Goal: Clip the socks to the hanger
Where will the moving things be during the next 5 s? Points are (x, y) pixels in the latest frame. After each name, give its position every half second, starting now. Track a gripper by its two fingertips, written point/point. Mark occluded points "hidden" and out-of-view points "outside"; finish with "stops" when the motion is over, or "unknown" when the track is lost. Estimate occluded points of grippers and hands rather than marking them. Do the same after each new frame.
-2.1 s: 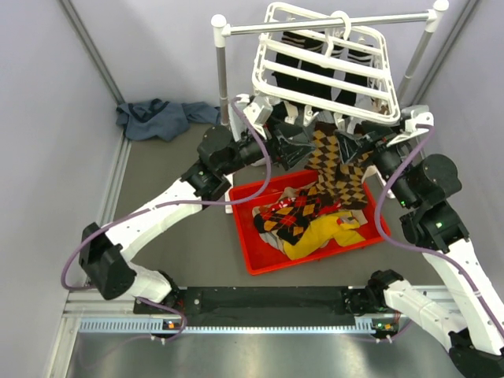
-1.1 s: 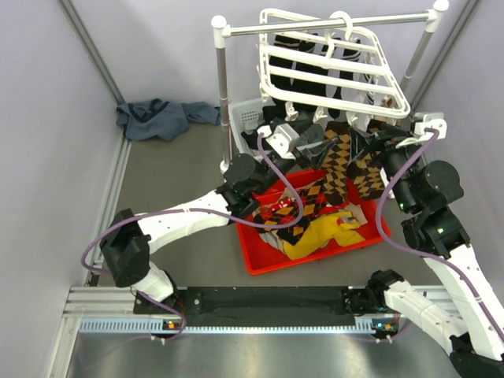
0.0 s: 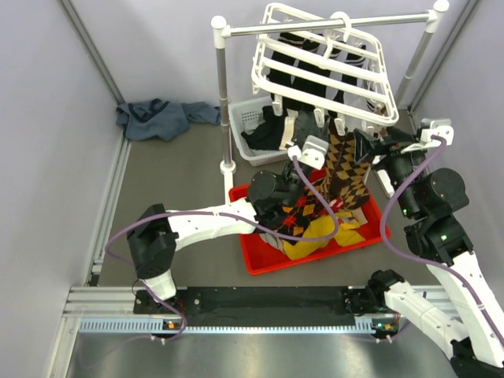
brown argyle sock: (339, 164) (339, 164) (340, 169) (342, 167) (345, 167) (347, 167) (349, 167) (349, 163) stops
brown argyle sock: (358, 166) (357, 166) (367, 163) (367, 161) (369, 161) stops
robot's left gripper: (319, 113)/(328, 117) (322, 121)/(327, 123) (328, 130)/(333, 133) (330, 133)/(335, 136) (333, 135)/(337, 139) (331, 137)/(338, 141) (306, 135)/(332, 154) (290, 188)/(312, 208) (313, 194)/(327, 204) (312, 189)/(321, 194) (319, 199)/(319, 199)
robot's right gripper: (357, 128)/(386, 125) (351, 134)/(380, 124) (341, 132)/(363, 120) (326, 135)/(342, 131) (330, 123)/(340, 121) (331, 124)/(334, 123) (337, 121)/(339, 121) (338, 121)/(341, 120) stops

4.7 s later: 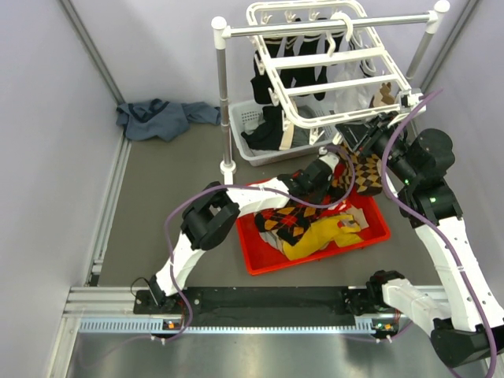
red and black argyle sock: (298, 207) (289, 215) (287, 218) (288, 219) (288, 220) (288, 220) (287, 214) (290, 197) (302, 184) (311, 178) (312, 174)
robot's left gripper: (316, 192)/(322, 196) (311, 203)/(311, 203) (307, 199)/(310, 200) (306, 212)/(309, 214) (301, 222)/(310, 228) (307, 226)/(307, 226) (303, 202)/(303, 202) (298, 172)/(298, 172) (310, 157)/(310, 157) (316, 153)/(316, 153) (319, 150)/(319, 150)

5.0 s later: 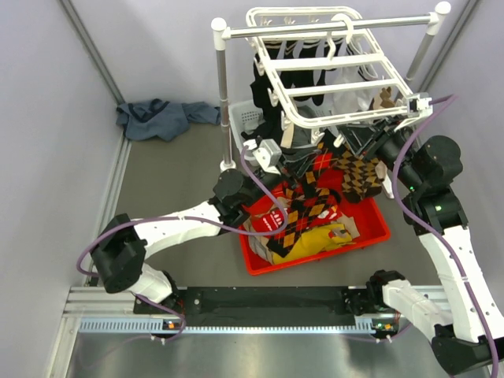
red and black argyle sock: (313, 174) (316, 170) (318, 168) (330, 163) (327, 158) (332, 161) stops
robot's left gripper: (320, 149)/(320, 149) (326, 146)/(326, 146) (328, 145)/(328, 145) (323, 142)/(331, 152) (305, 130)/(324, 150) (313, 121)/(334, 141) (316, 125)/(341, 138) (305, 120)/(331, 129) (301, 113)/(324, 120) (297, 112)/(319, 118) (305, 116)/(314, 119)
robot's right gripper: (341, 126)/(344, 125) (340, 126)/(343, 125) (338, 128)/(346, 126) (344, 126)/(358, 125) (349, 124)/(366, 124) (349, 124)/(366, 124) (350, 125)/(368, 124) stops

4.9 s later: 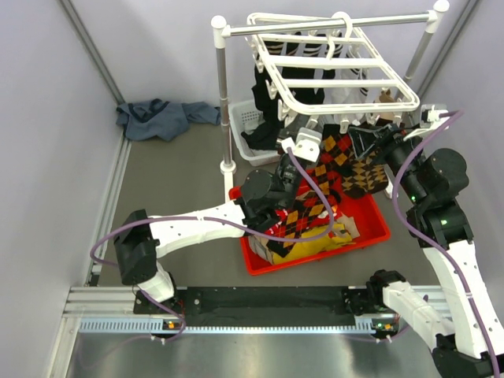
brown argyle sock: (377, 156) (375, 157) (379, 155) (380, 152) (381, 149) (382, 147) (382, 146) (381, 142) stops
red and black argyle sock: (330, 163) (329, 163) (334, 166) (336, 168) (336, 167) stops
robot's left gripper: (301, 114)/(316, 119) (312, 124)/(317, 127) (325, 132)/(330, 135) (330, 134)/(335, 138) (333, 136)/(338, 139) (336, 137)/(340, 141) (307, 148)/(329, 164) (287, 179)/(312, 194) (306, 200)/(323, 212) (310, 201)/(320, 207) (303, 204)/(308, 207)
robot's right gripper: (351, 127)/(370, 126) (352, 132)/(371, 130) (343, 140)/(357, 130) (324, 134)/(335, 129) (324, 126)/(333, 122) (327, 127)/(333, 125) (331, 126)/(333, 125) (334, 124)/(336, 124) (334, 129)/(336, 129) (338, 128)/(340, 128) (338, 128)/(341, 128)

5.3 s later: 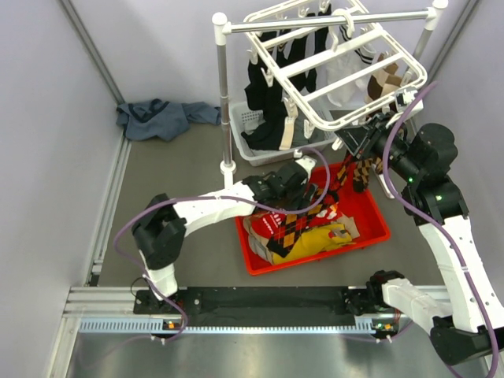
red and black argyle sock: (299, 220) (299, 220) (299, 220) (299, 220) (302, 215) (309, 204) (310, 203) (310, 203) (310, 203) (311, 203) (310, 195)
robot's left gripper: (290, 200)/(307, 209) (272, 235)/(288, 242) (267, 237)/(276, 249) (268, 244)/(272, 251) (282, 235)/(282, 235) (294, 203)/(295, 203) (304, 196)/(309, 196) (298, 190)/(309, 194) (307, 199)/(317, 206) (308, 207)/(308, 207) (306, 196)/(306, 196)

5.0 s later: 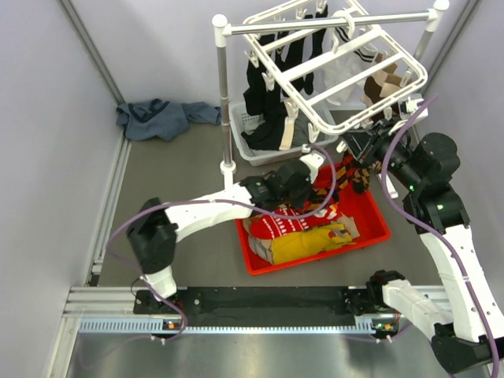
brown argyle sock: (380, 140) (381, 141) (381, 143) (380, 145) (381, 146) (382, 145) (385, 148) stops
red and black argyle sock: (310, 195) (313, 186) (319, 178) (319, 177) (318, 177) (320, 175) (319, 173) (318, 171) (316, 170) (315, 168) (312, 165)
robot's left gripper: (306, 196)/(306, 196) (314, 174)/(314, 174) (327, 157)/(327, 157) (329, 153)/(329, 153) (329, 147)/(329, 147) (331, 144)/(331, 144) (334, 139)/(335, 140) (329, 134)/(332, 137) (308, 121)/(332, 140) (221, 144)/(252, 155) (149, 185)/(178, 183)
robot's right gripper: (343, 131)/(346, 131) (342, 131)/(345, 131) (339, 131)/(342, 130) (338, 132)/(340, 131) (335, 133)/(337, 132) (333, 134)/(343, 130) (358, 138)/(388, 129) (380, 147)/(413, 144) (393, 157)/(431, 153) (413, 185)/(453, 184) (421, 215)/(458, 216)

